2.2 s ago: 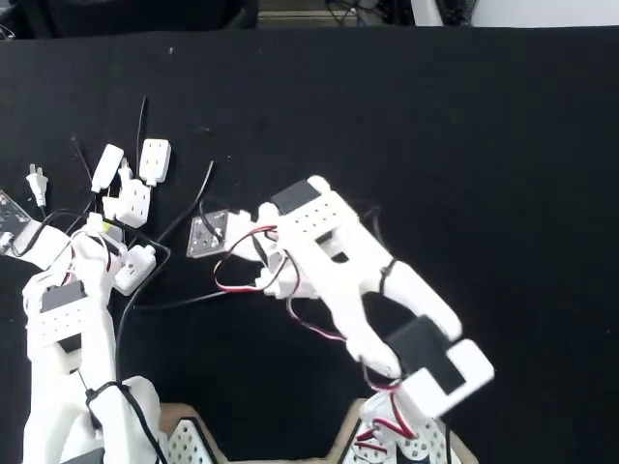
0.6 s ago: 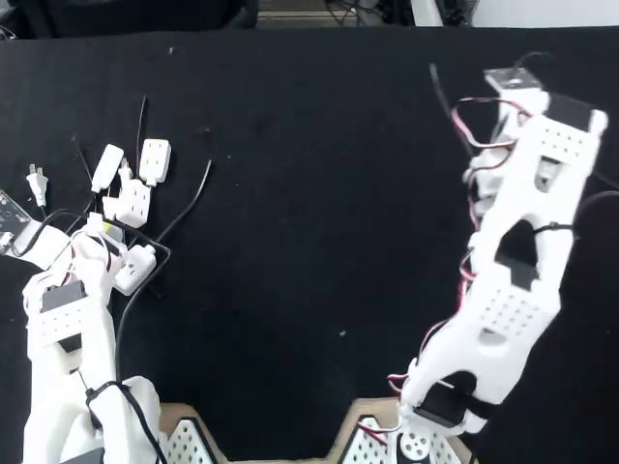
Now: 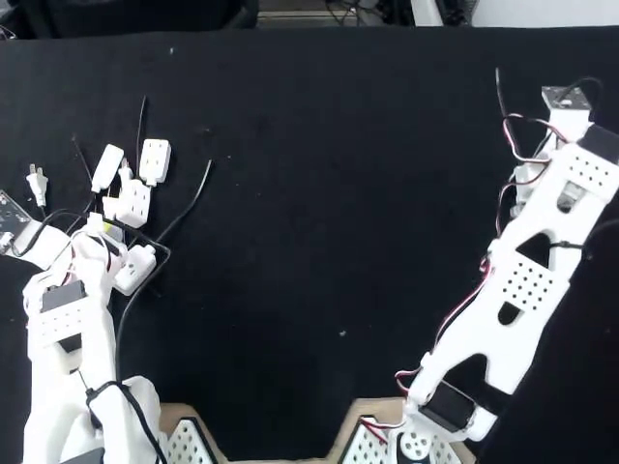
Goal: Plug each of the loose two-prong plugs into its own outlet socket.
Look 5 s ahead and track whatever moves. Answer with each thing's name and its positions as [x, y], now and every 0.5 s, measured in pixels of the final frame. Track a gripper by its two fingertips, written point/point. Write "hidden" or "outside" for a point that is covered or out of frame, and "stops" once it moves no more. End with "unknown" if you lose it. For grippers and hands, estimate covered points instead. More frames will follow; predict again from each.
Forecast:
white outlet socket with black cord: [529, 188] [525, 191] [527, 198] hidden [527, 200] stops
left gripper: [109, 233]/[102, 239] [109, 233]/[102, 239] [109, 233]/[102, 239] [109, 233]/[102, 239] [109, 233]/[102, 239] [109, 233]/[102, 239] [111, 225]/[99, 234] [113, 211]/[95, 226] [138, 251]/[107, 246] [146, 271]/[115, 256] [157, 263]/[128, 249]
right gripper: [517, 209]/[545, 195] [514, 211]/[542, 197] [514, 205]/[549, 196] [503, 171]/[542, 166] [468, 147]/[509, 143] [404, 170]/[441, 161] [346, 213]/[378, 200] [303, 258]/[329, 244] [294, 265]/[317, 249] [290, 268]/[312, 251] [322, 250]/[348, 240]

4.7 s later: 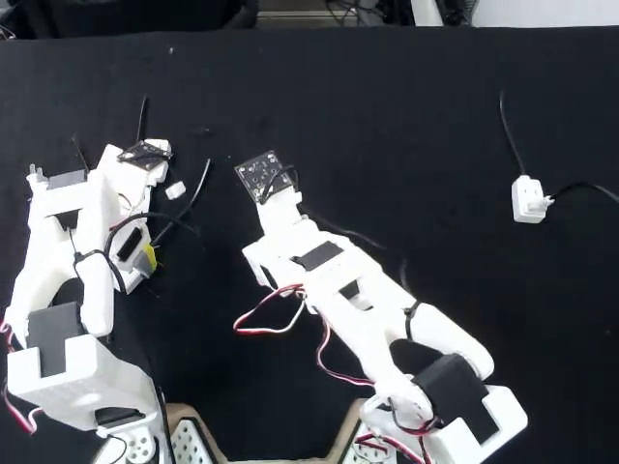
white outlet socket with black cord: [130, 269] [147, 256] [214, 253] [217, 271] [228, 275] [249, 271] [265, 258] [271, 250] [271, 250] [271, 250] [269, 261]
left gripper: [145, 274]/[116, 258] [165, 256]/[136, 243] [229, 251]/[200, 239] [210, 258]/[183, 249] [212, 276]/[189, 265] [249, 280]/[227, 269] [259, 249]/[238, 241] [230, 209]/[207, 209] [211, 211]/[188, 218] [203, 205]/[178, 214] [191, 227]/[154, 245]
right gripper: [290, 268]/[312, 251] [343, 238]/[371, 233] [376, 231]/[404, 233] [376, 231]/[404, 233] [380, 231]/[408, 233] [397, 230]/[424, 234] stops

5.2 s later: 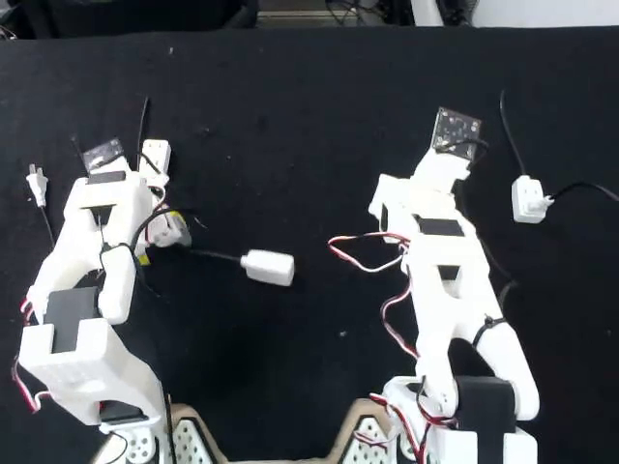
white outlet socket with black cord: [268, 267] [268, 273] [268, 273] [271, 262] [273, 254] [283, 263] [290, 269] stops
left gripper: [186, 239]/[143, 261] [190, 255]/[143, 261] [224, 280]/[189, 263] [254, 271]/[234, 257] [234, 250]/[221, 247] [238, 255]/[224, 252] [186, 247]/[164, 243] [94, 225]/[65, 225] [54, 203]/[26, 212] [50, 190]/[29, 199] outside

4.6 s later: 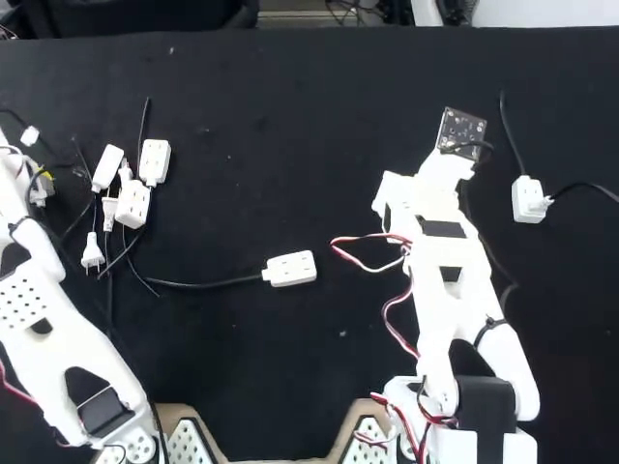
white two-prong plug with black cord: [38, 187] hidden hidden [45, 229] hidden hidden [354, 276] [352, 273] [352, 273] [346, 267] [350, 260]
left gripper: [49, 188]/[30, 196] outside outside [55, 223]/[37, 228] [162, 238]/[144, 237] [264, 272]/[249, 264] [314, 299]/[300, 287] [333, 278]/[307, 264] [257, 253]/[233, 253] [237, 248]/[214, 252] [237, 248]/[214, 252]
right gripper: [400, 228]/[427, 234] [400, 228]/[427, 234] [400, 228]/[427, 234] [396, 229]/[423, 234] [401, 228]/[428, 235] [427, 240]/[451, 252] [448, 263]/[469, 280] [443, 273]/[464, 292] [375, 289]/[401, 292] [339, 288]/[367, 286] [339, 258]/[365, 267]

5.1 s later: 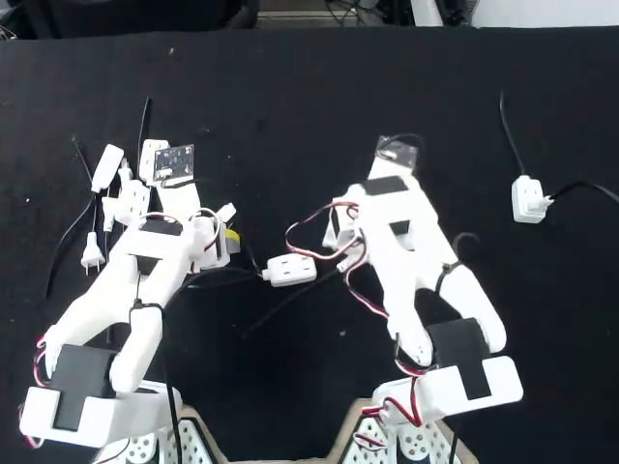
white two-prong plug with black cord: [351, 258] [350, 257] [351, 257] [355, 256] [363, 254] [377, 252] [387, 251] stops
right gripper: [340, 250]/[366, 263] [339, 248]/[364, 262] [343, 245]/[367, 259] [349, 237]/[373, 249] [359, 237]/[381, 244] [368, 248]/[391, 240] [379, 250]/[401, 236] [380, 240]/[403, 228] [384, 233]/[409, 222] [378, 245]/[402, 232] [377, 253]/[399, 240]

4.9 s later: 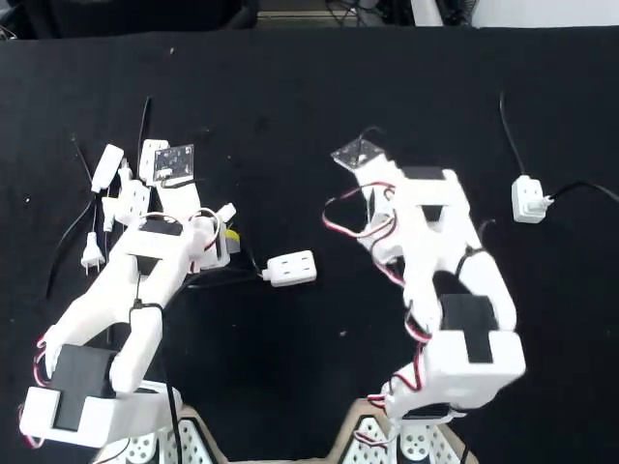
white two-prong plug with black cord: [383, 248] [385, 247] [386, 246] [385, 247] [382, 249] [376, 251] stops

